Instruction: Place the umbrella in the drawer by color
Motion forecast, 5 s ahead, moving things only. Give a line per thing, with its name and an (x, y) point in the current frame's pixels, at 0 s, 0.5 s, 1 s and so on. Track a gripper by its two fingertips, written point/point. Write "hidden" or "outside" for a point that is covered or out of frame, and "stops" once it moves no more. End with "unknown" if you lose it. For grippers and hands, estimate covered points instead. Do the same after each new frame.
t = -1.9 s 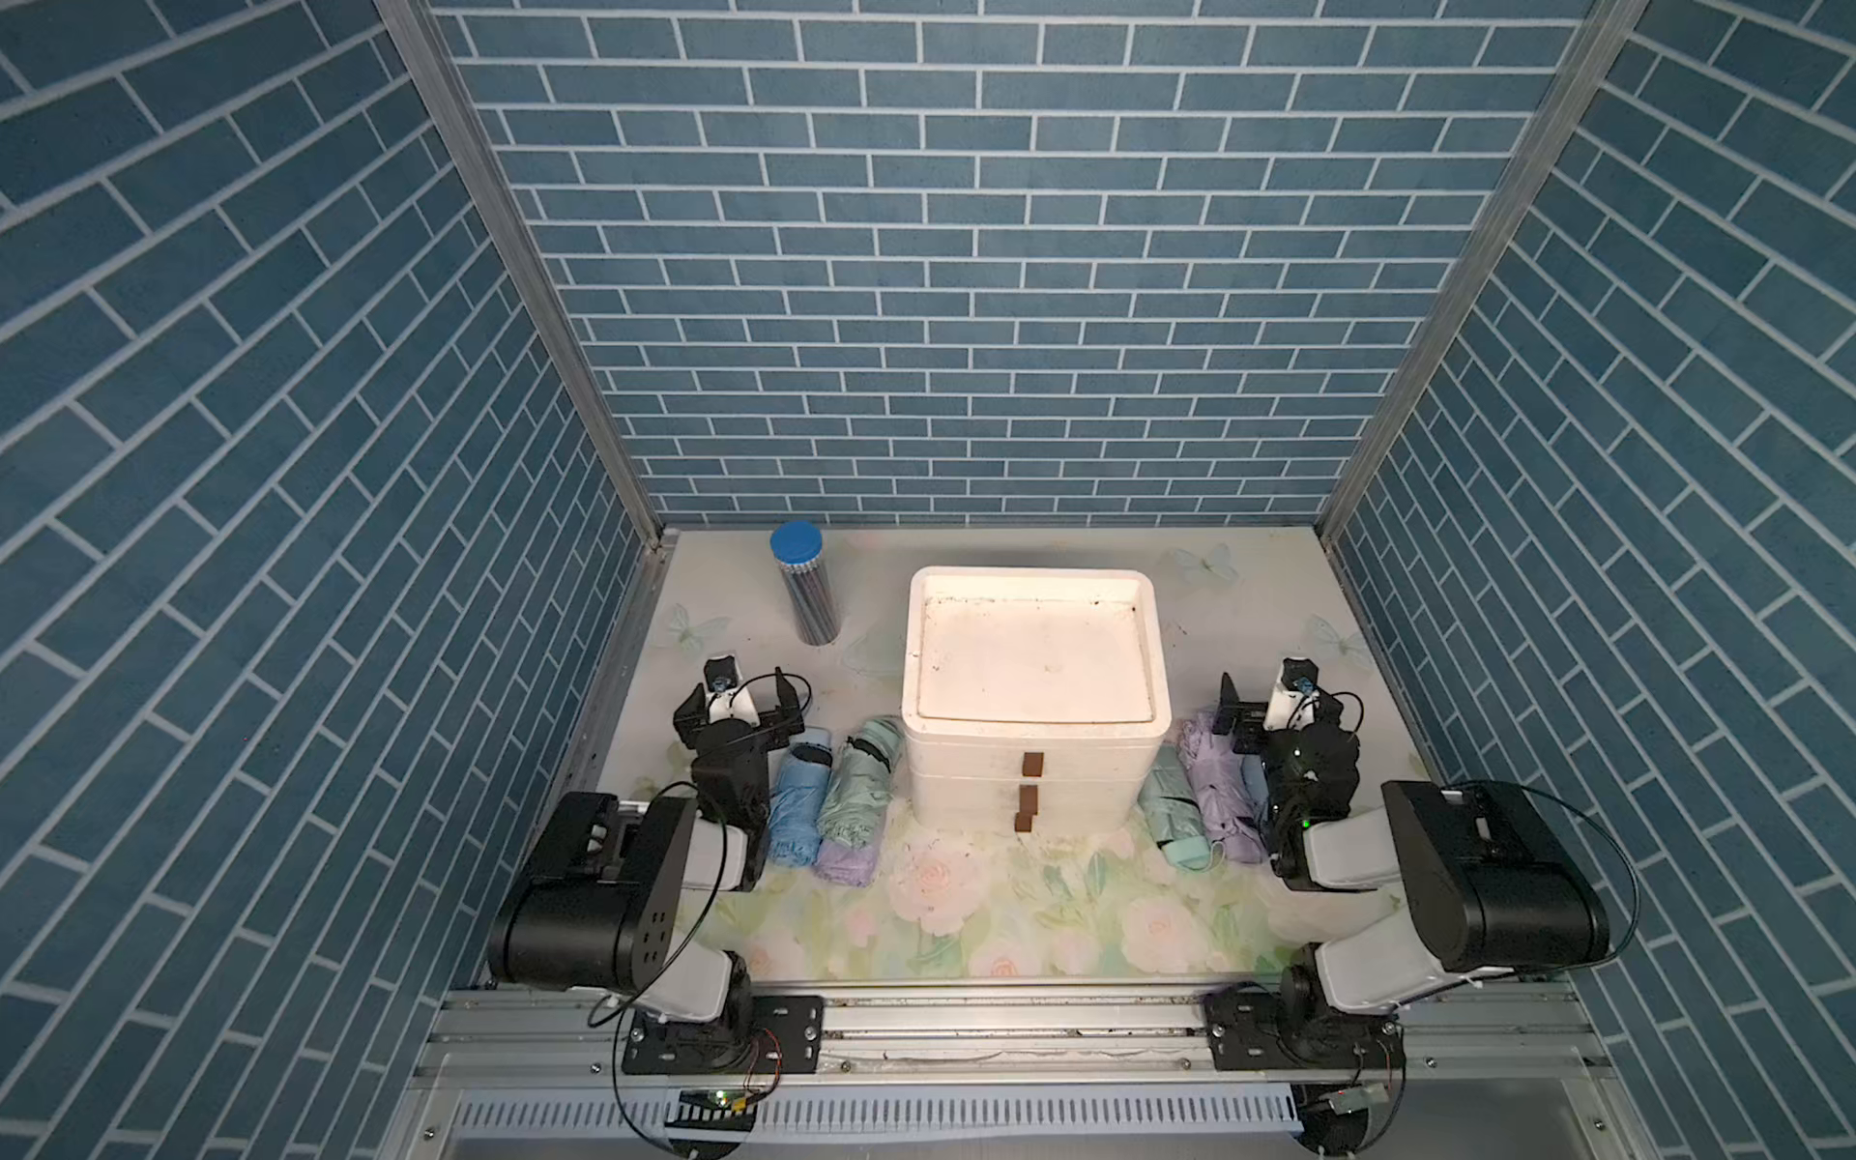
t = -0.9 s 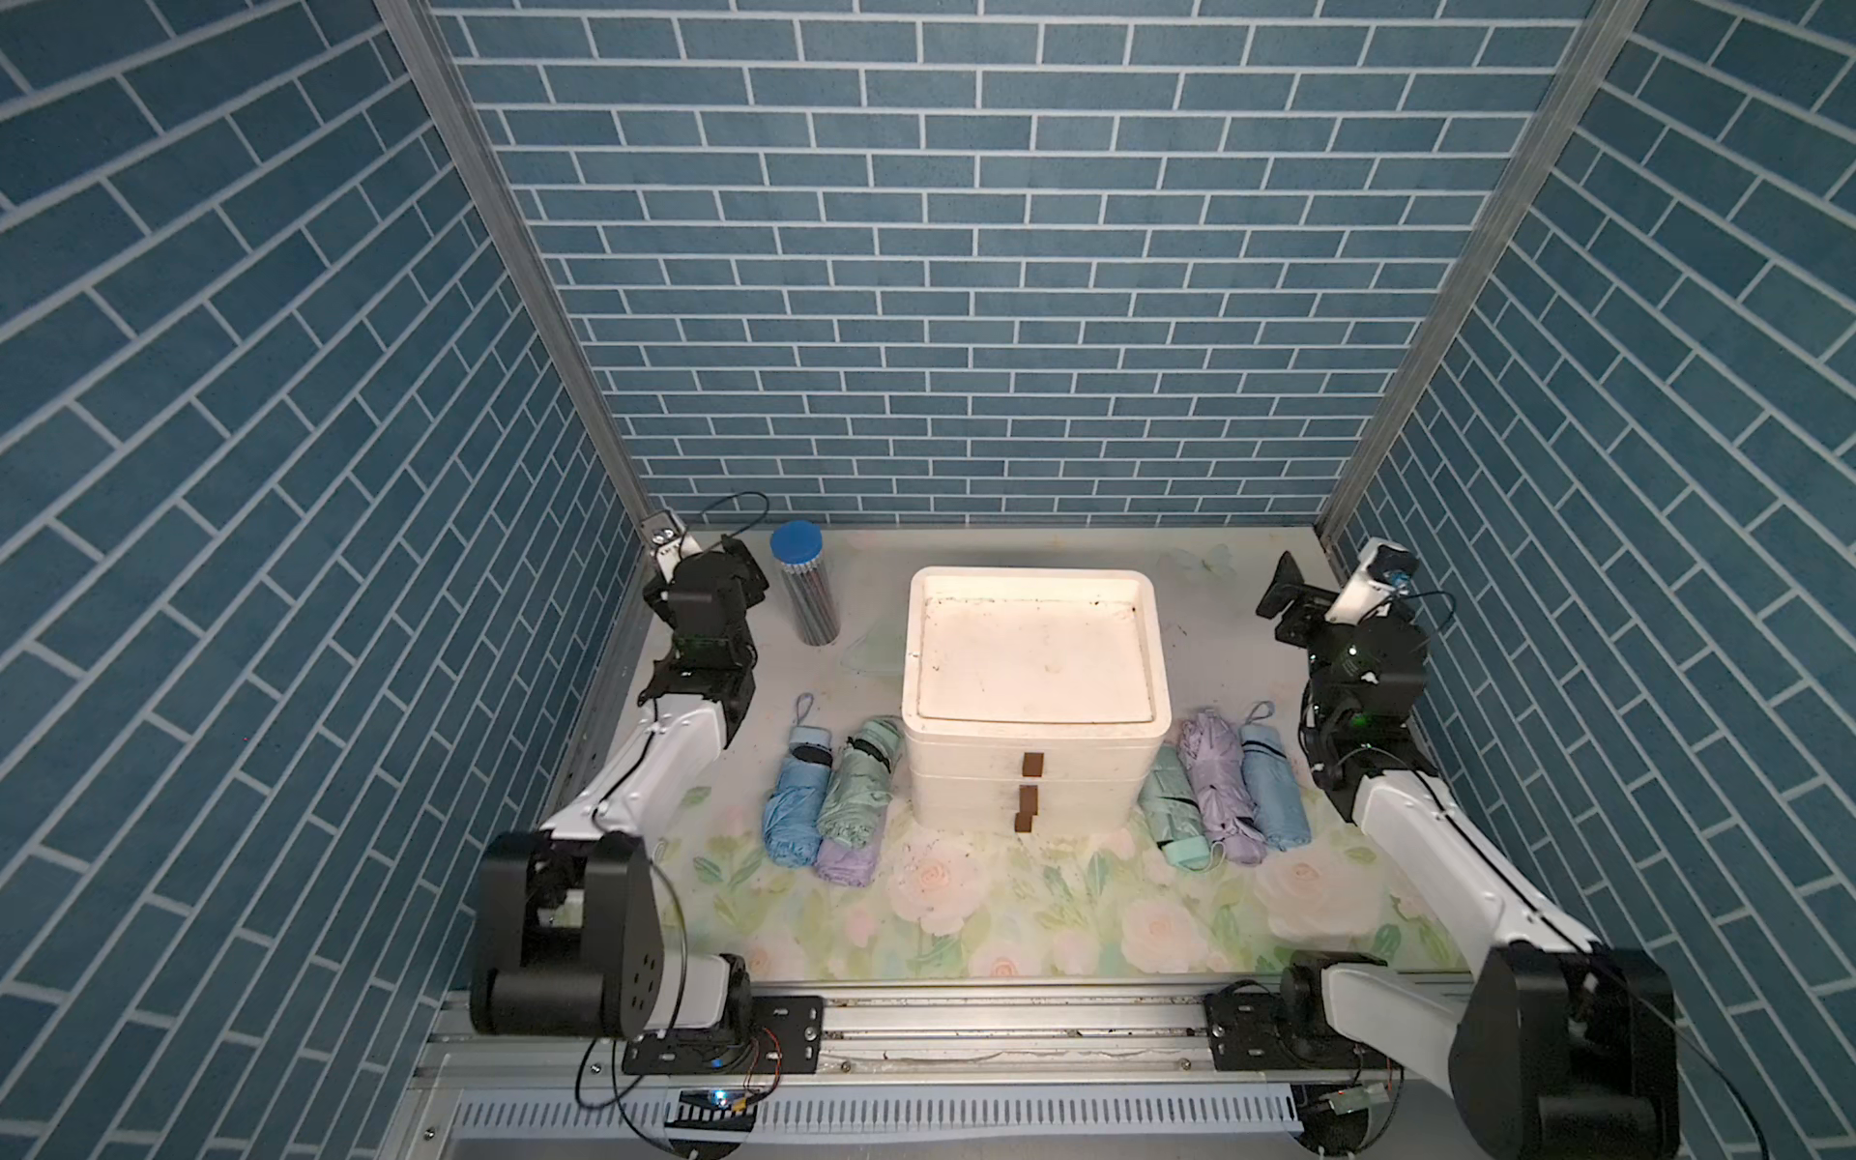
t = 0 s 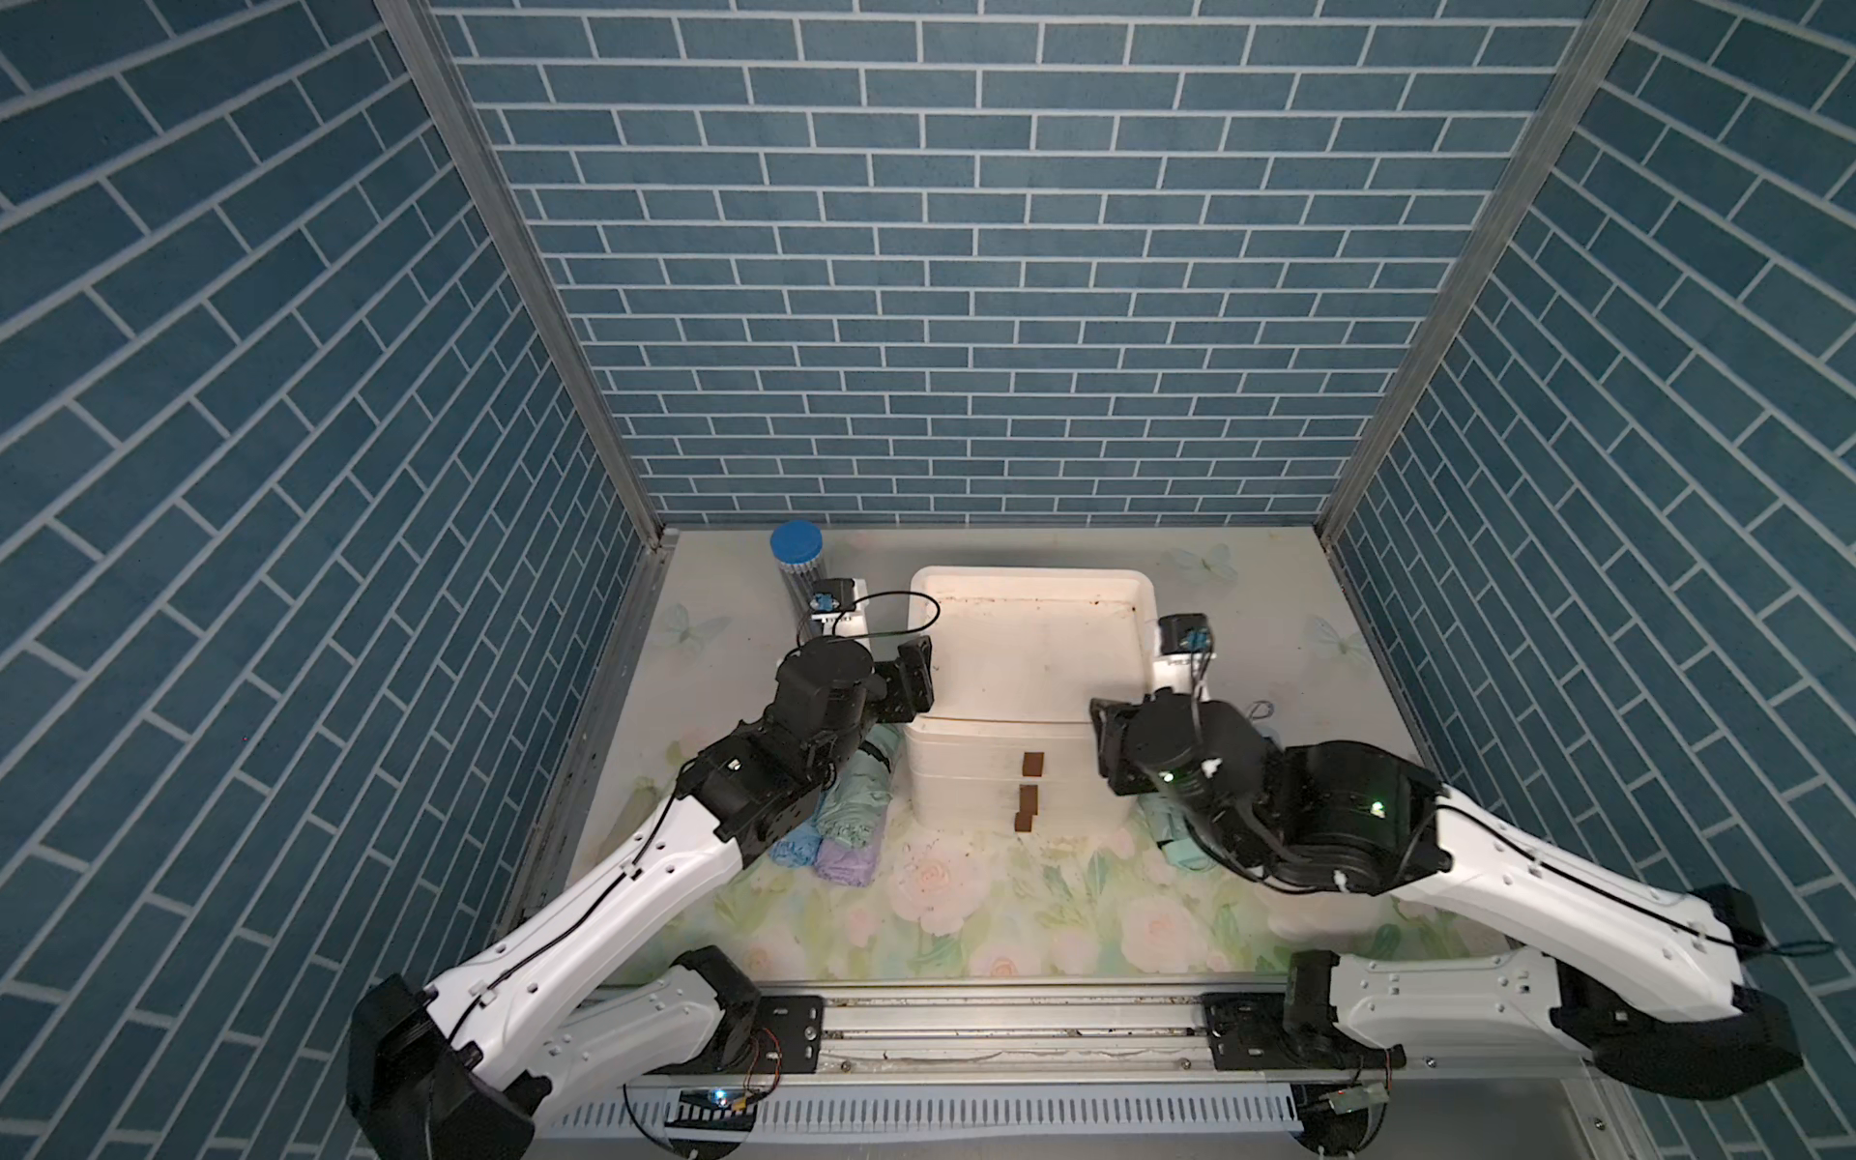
white drawer cabinet: (1035, 699) (1035, 683) (1035, 668) (1035, 661) stops
white top drawer: (1032, 713) (1036, 697) (1038, 681) (1037, 672) (1034, 671) (1032, 668) (1038, 704) (1048, 739) stops
white middle drawer: (1030, 760) (1035, 742) (1037, 725) (1034, 716) (1031, 714) (1028, 712) hidden hidden hidden hidden hidden
robot's left gripper: (867, 645)/(929, 642) (903, 655)/(946, 656) (911, 632)/(939, 632) (908, 622)/(927, 621) (909, 621)/(926, 620) (906, 623)/(922, 620) (909, 618)/(925, 615) (916, 609)/(933, 607) (916, 608)/(933, 606) (909, 608)/(936, 605) (861, 560)/(915, 553)
robot's right gripper: (1090, 704)/(1139, 701) (1018, 779)/(1071, 768) (1015, 739)/(1064, 732) (1009, 726)/(1047, 721) (1011, 722)/(1037, 720) (1030, 716)/(1032, 716) (1034, 770)/(1036, 770) (1053, 821)/(1055, 820) (1054, 830)/(1056, 828) (1016, 825)/(1062, 789) (1188, 596)/(1262, 608)

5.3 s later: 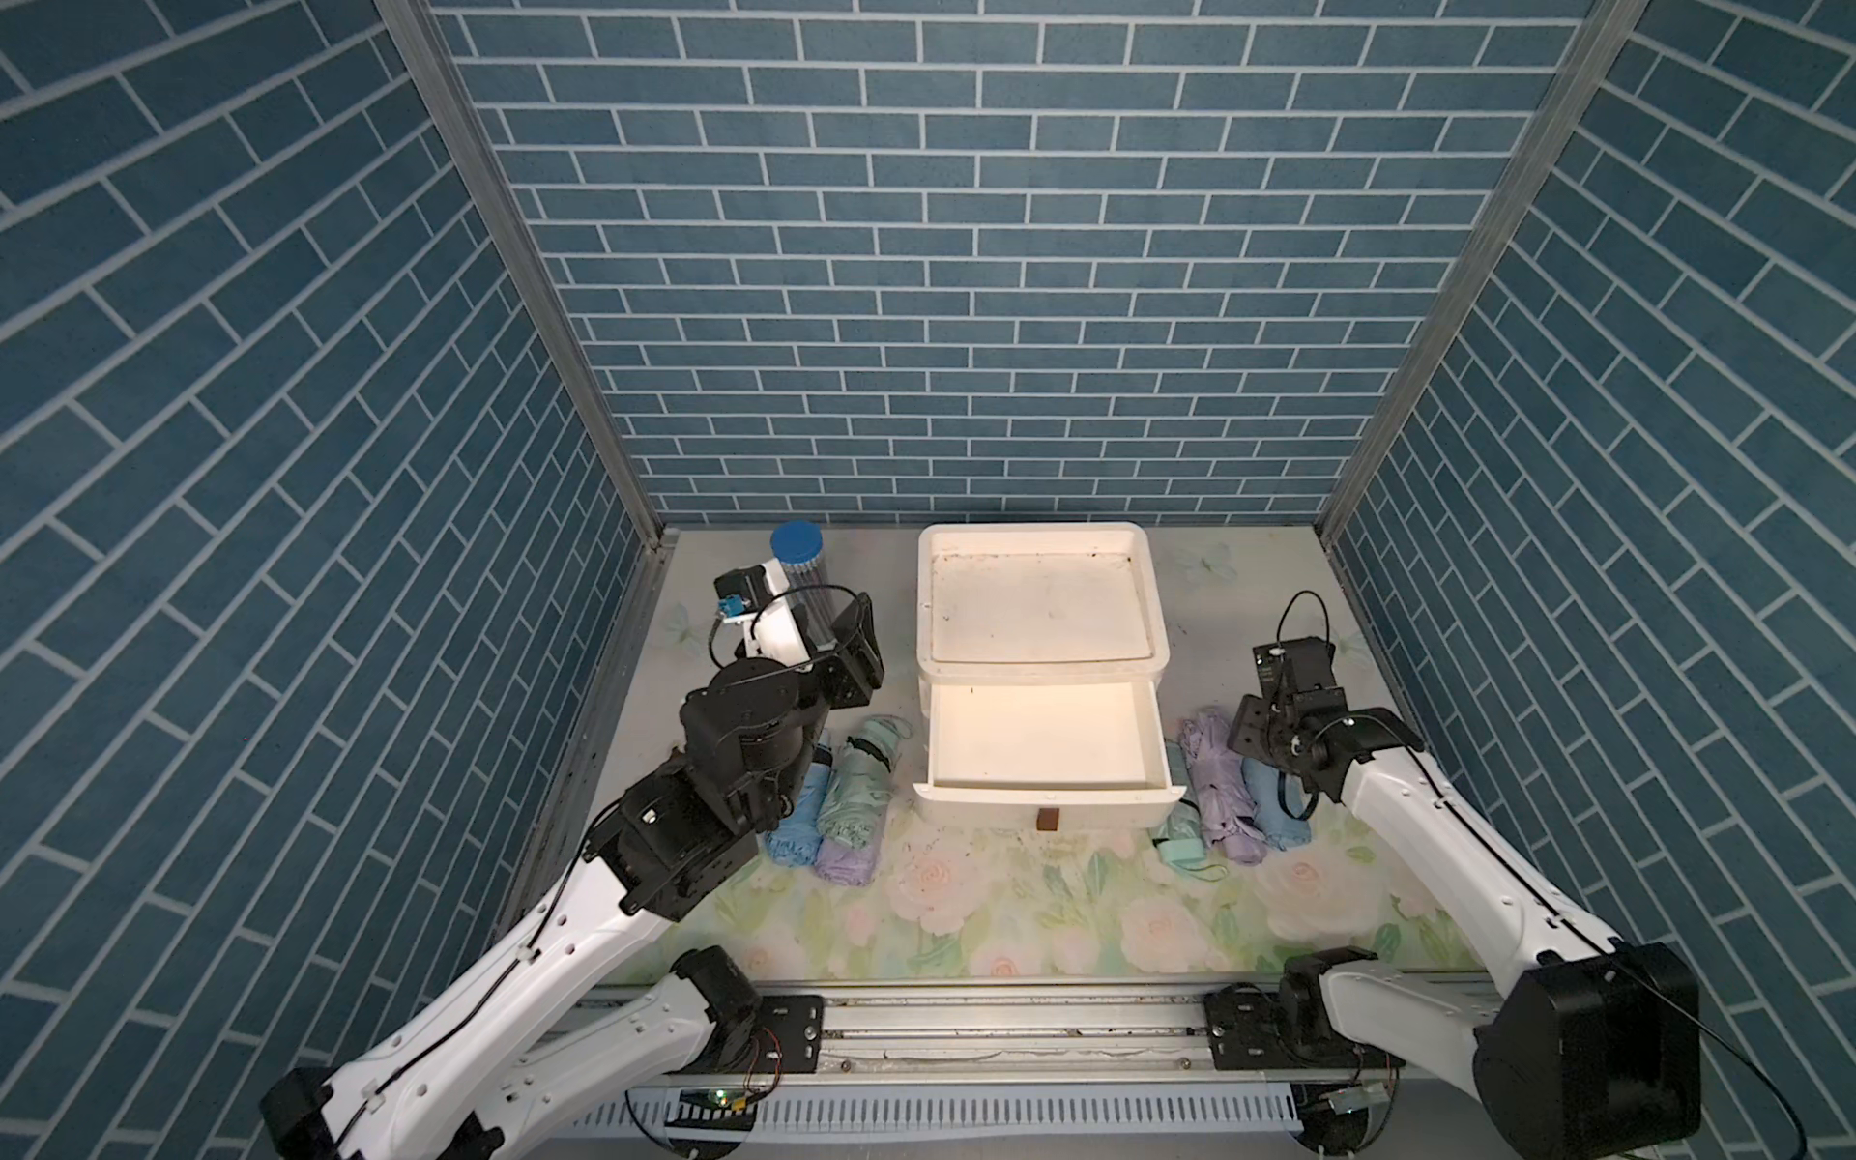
crumpled purple umbrella: (1218, 786) (1218, 786) (1218, 787) (1234, 739) (1173, 645) (1074, 604) (1054, 609) (1048, 631) (1060, 660) (1060, 714) (1057, 751)
robot's left gripper: (809, 608)/(869, 599) (839, 653)/(891, 645) (838, 657)/(889, 648) (845, 658)/(895, 649) (898, 606)/(960, 618) (990, 597)/(1040, 635) (1028, 619)/(1061, 658) (1036, 634)/(1052, 648) (1035, 670)/(1054, 692) (1041, 705)/(1056, 733) (1022, 664)/(1058, 716)
robot's right gripper: (1244, 725)/(1295, 744) (1203, 750)/(1248, 766) (1195, 762)/(1235, 775) (1224, 758)/(1231, 761) (1207, 541)/(1216, 542) (1060, 588)/(1062, 586) (1055, 585)/(1053, 581) (1051, 590)/(1053, 581) (1193, 605)/(1258, 630) (1204, 664)/(1264, 684) (1186, 668)/(1236, 679)

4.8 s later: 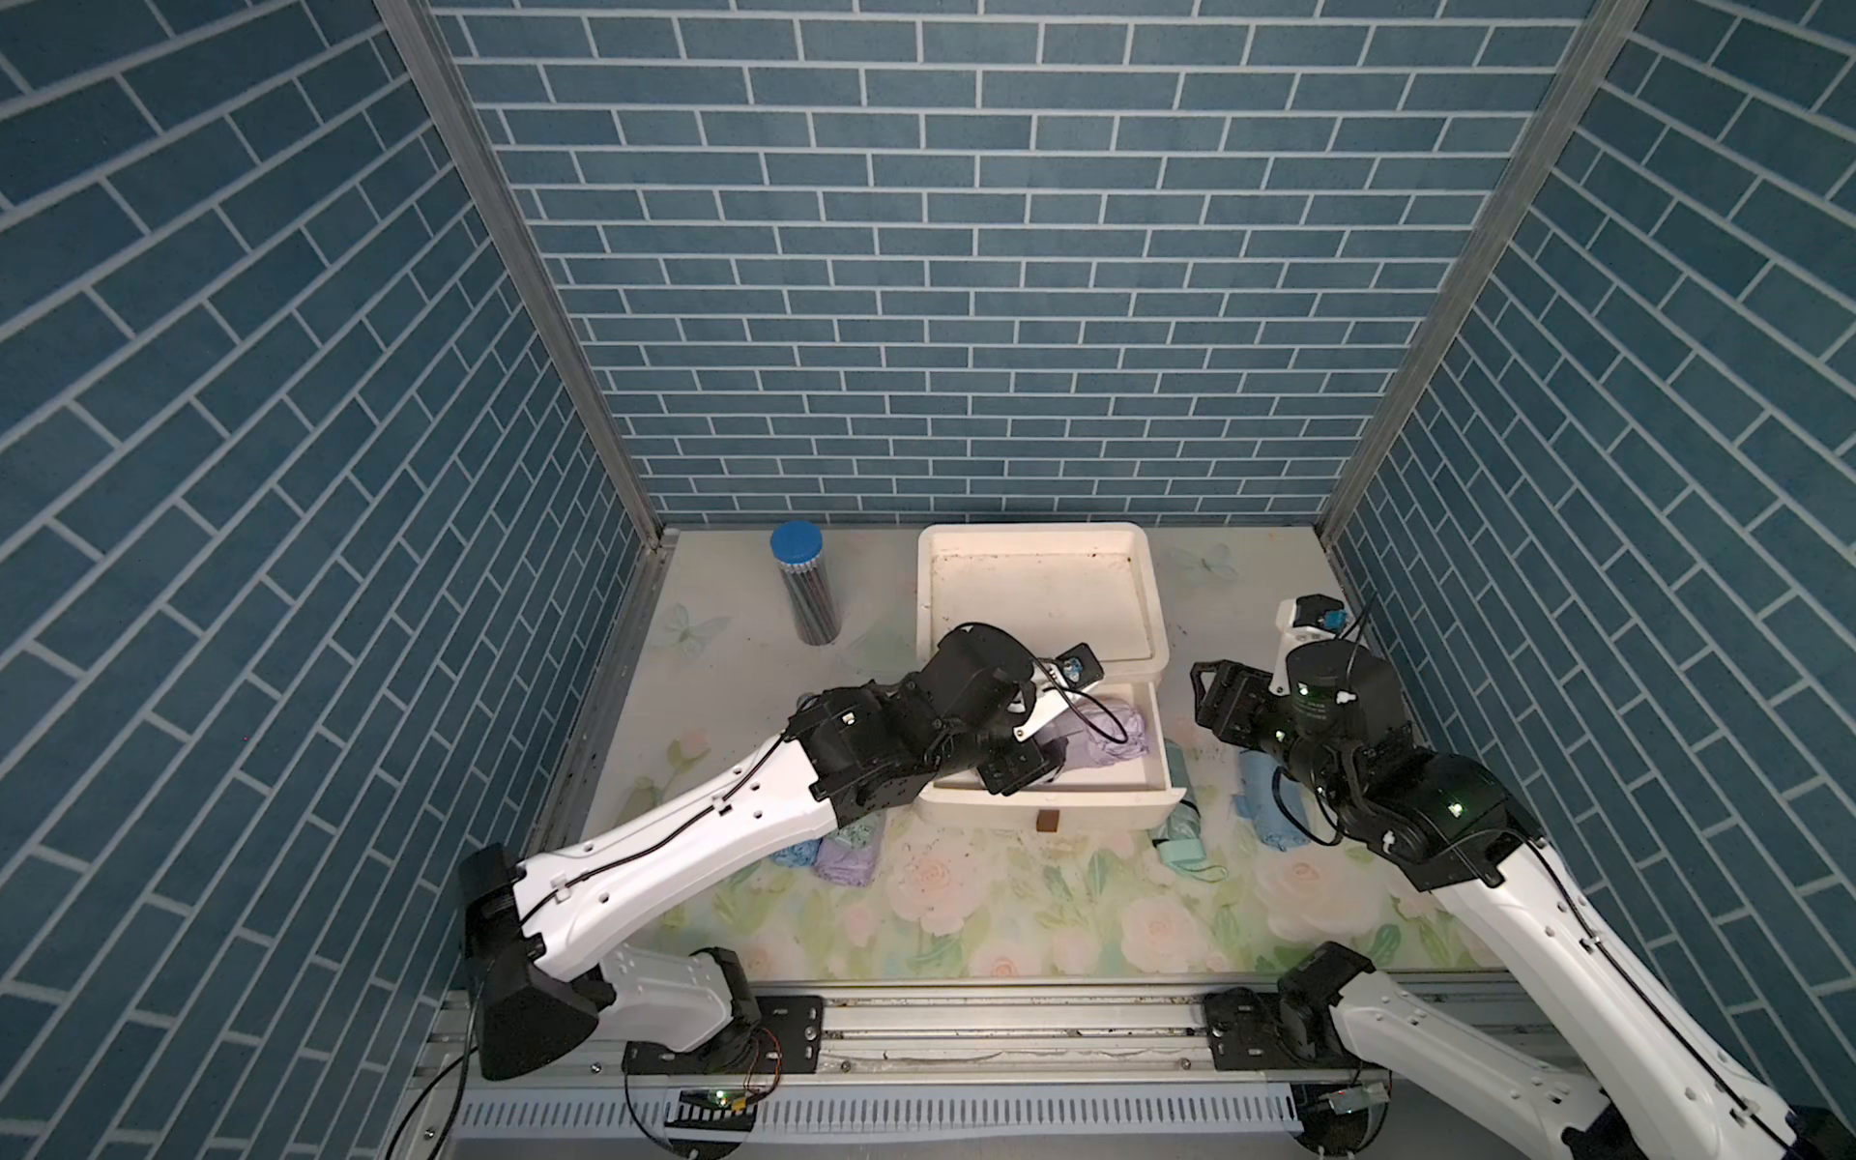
green folded umbrella: (858, 783) (858, 783) (858, 783) hidden hidden hidden (770, 777) (726, 785) (679, 795) stops
robot's left gripper: (1031, 686)/(1063, 743) (877, 603)/(956, 639) (808, 730)/(868, 728) (824, 782)/(867, 776) (838, 777)/(844, 776) (787, 759)/(792, 758) (752, 748)/(757, 746) (745, 764)/(794, 745) (819, 821)/(866, 809) (837, 825)/(869, 818) (832, 815)/(837, 814)
robot's right gripper: (1195, 668)/(1250, 683) (1145, 672)/(1185, 672) (1013, 754)/(1047, 725) (1008, 744)/(1046, 716) (1007, 738)/(1046, 710) (1015, 735)/(1052, 709) (1012, 736)/(1050, 710) (1005, 740)/(1046, 712) (1016, 728)/(1062, 702) stops

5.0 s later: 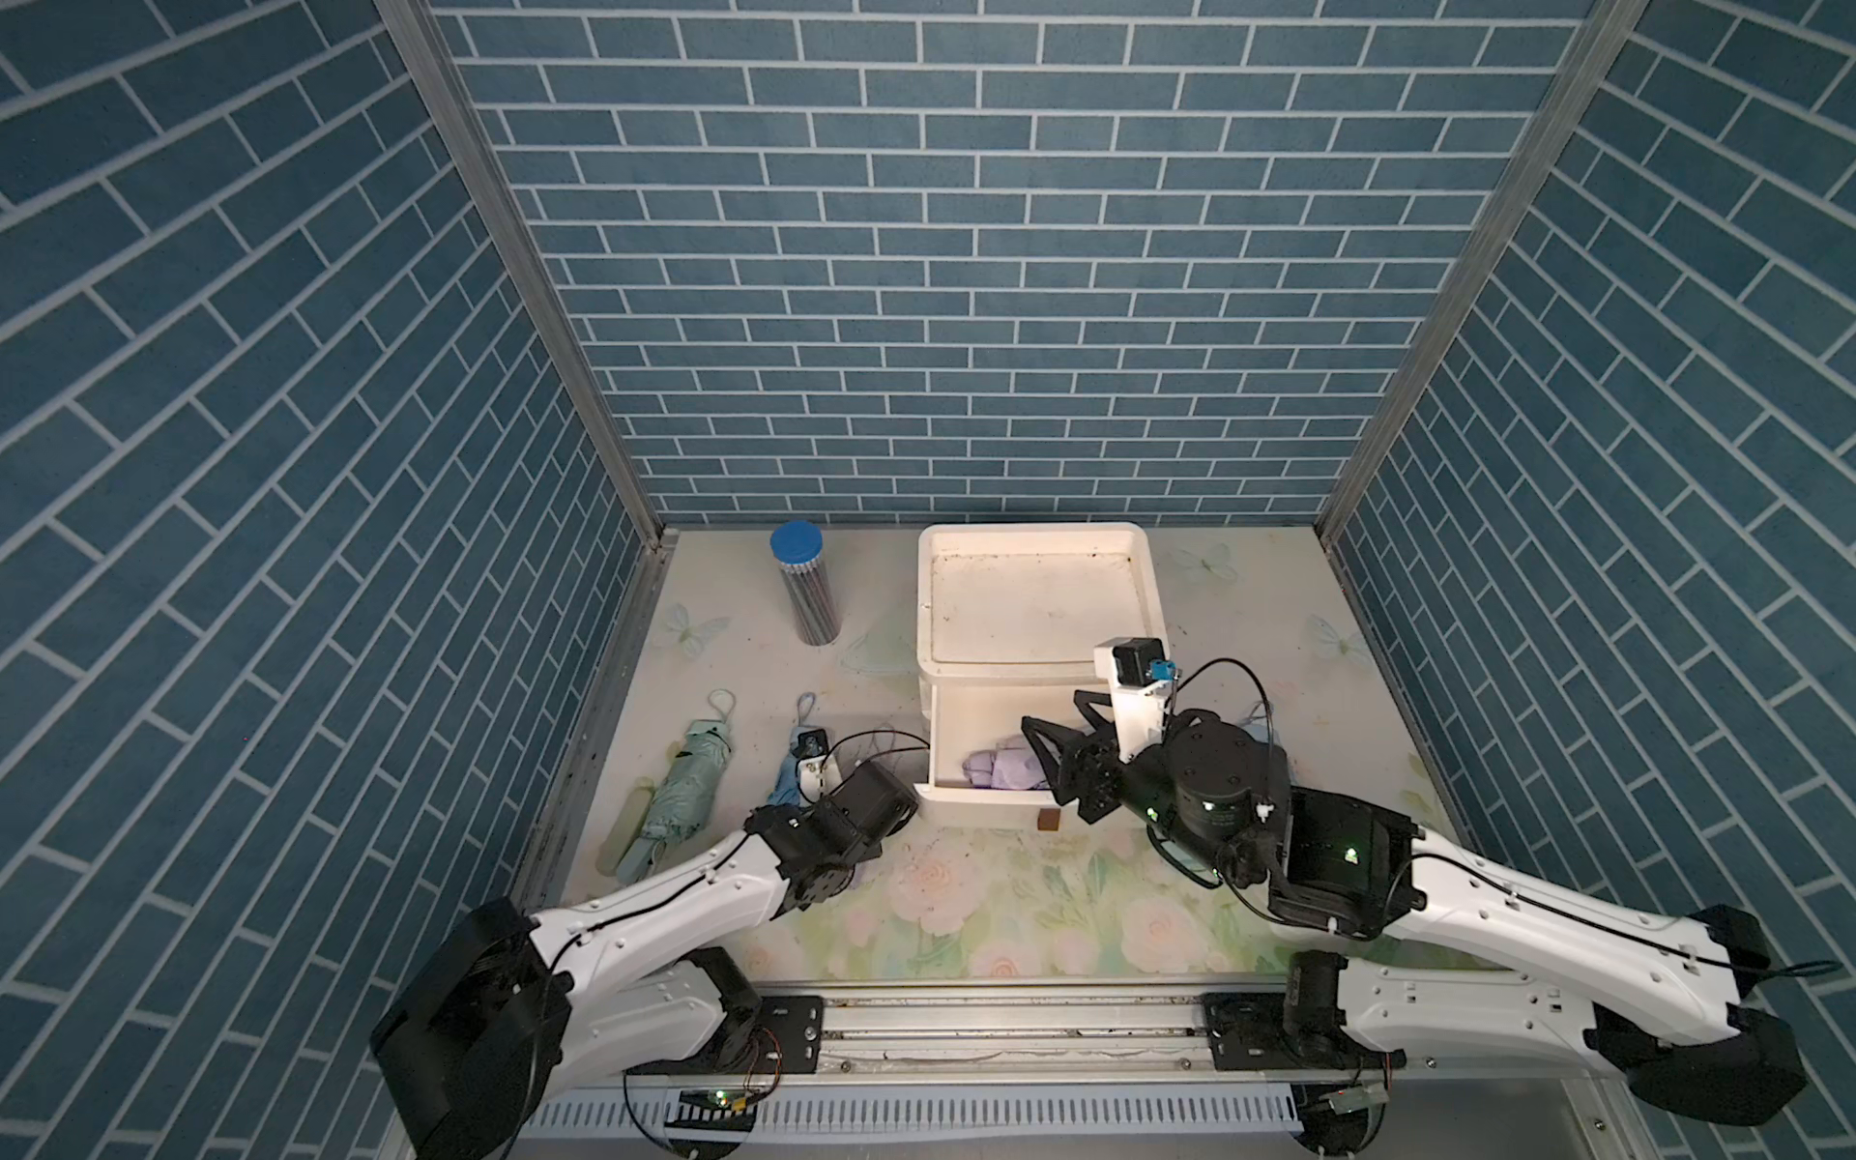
rolled purple umbrella: (858, 812) (837, 687) (894, 691) (930, 718) (969, 723) (1001, 722) (1043, 711) (1057, 716) (1047, 710) stops
robot's left gripper: (834, 818)/(839, 817) (811, 686)/(816, 685) (877, 686)/(882, 689) (907, 704)/(912, 708) (939, 699)/(944, 704) (954, 694)/(965, 706) (891, 608)/(950, 630) stops
robot's right gripper: (1023, 722)/(1071, 698) (979, 680)/(1027, 657) (942, 645)/(988, 623) (953, 669)/(977, 662) (984, 670)/(1002, 665) (1009, 681)/(1020, 680) (1078, 683)/(1090, 681) (1092, 701)/(1104, 702) (1081, 671)/(1136, 679) (1100, 726)/(1120, 722) (1089, 723)/(1108, 720)

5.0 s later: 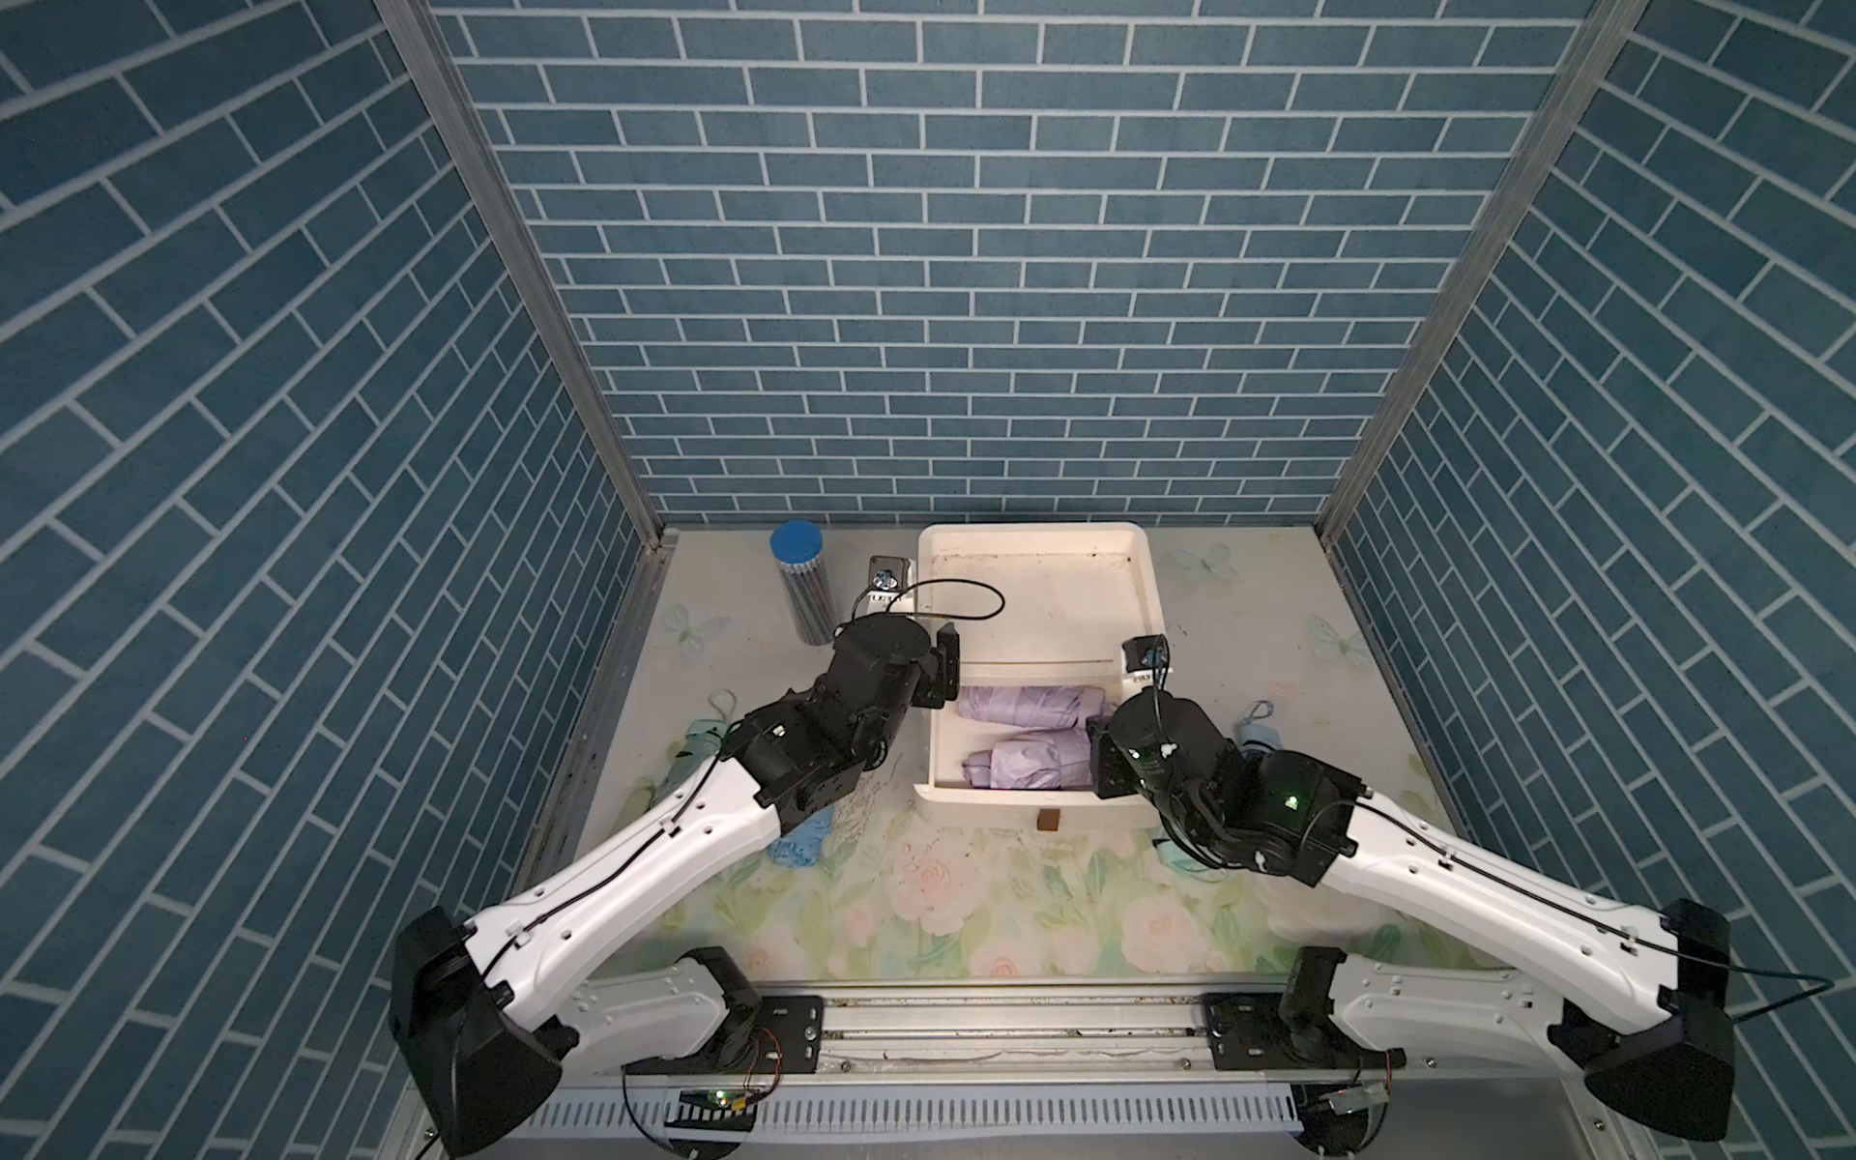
white top drawer: (1047, 748) (1047, 748) (1047, 748) (1049, 741) (1050, 717) (1044, 681) (1039, 658) stops
crumpled purple umbrella: (1056, 763) (1056, 763) (1056, 763) (1058, 753) (1059, 725) (1052, 690) hidden hidden hidden hidden hidden
robot's left gripper: (885, 621)/(950, 628) (873, 618)/(941, 623) (892, 617)/(945, 621) (909, 621)/(935, 623) (918, 615)/(921, 616) (918, 616)/(921, 616) (919, 616)/(922, 616) (899, 615)/(935, 620) (894, 597)/(938, 598) stops
robot's right gripper: (1087, 723)/(1113, 719) (1128, 679)/(1167, 672) (1053, 851)/(1074, 830) (1036, 833)/(1068, 814) (1038, 778)/(1065, 768) (1033, 724)/(1063, 718) (1009, 707)/(1051, 697) (1013, 708)/(1070, 698) (1054, 761)/(1095, 753) (1044, 746)/(1070, 745) (1029, 732)/(1045, 733)

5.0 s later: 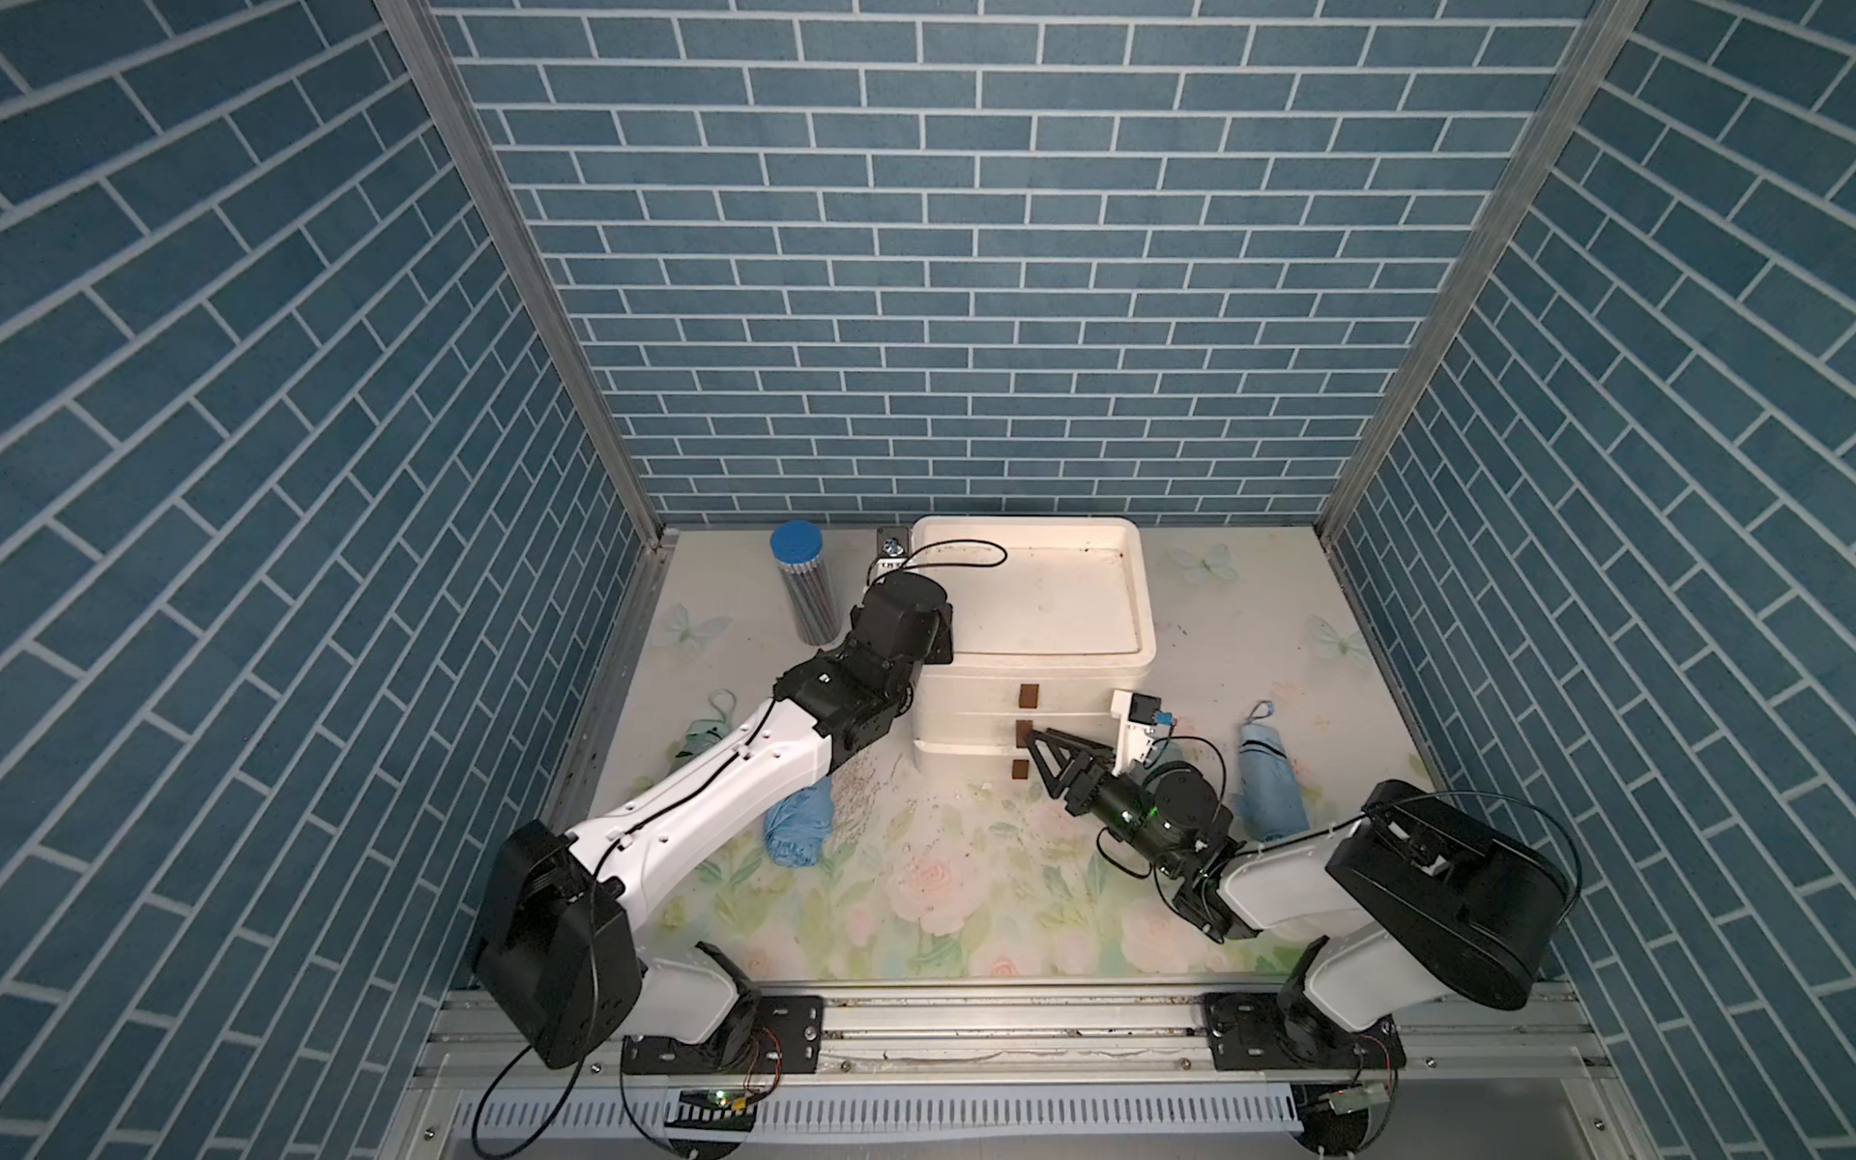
white middle drawer: (1027, 699) (1027, 698) (1027, 696) (1027, 706) (1028, 732) (1031, 758) stops
robot's left gripper: (910, 596)/(926, 596) (909, 598)/(925, 597) (906, 602)/(922, 599) (905, 602)/(920, 599) (904, 603)/(920, 600) (902, 603)/(918, 600) (902, 604)/(918, 601) (902, 607)/(923, 604) (876, 595)/(916, 592) (862, 648)/(901, 650) (893, 644)/(929, 648)
robot's right gripper: (1030, 732)/(1047, 733) (1025, 733)/(1037, 736) (1020, 729)/(1032, 735) (1024, 732)/(1025, 733) (1022, 796)/(1023, 796) (1024, 849)/(1026, 848) (1037, 855)/(1039, 854) (1048, 808)/(1099, 794) (1183, 740)/(1240, 749) (1148, 788)/(1199, 797) (1151, 780)/(1174, 785)

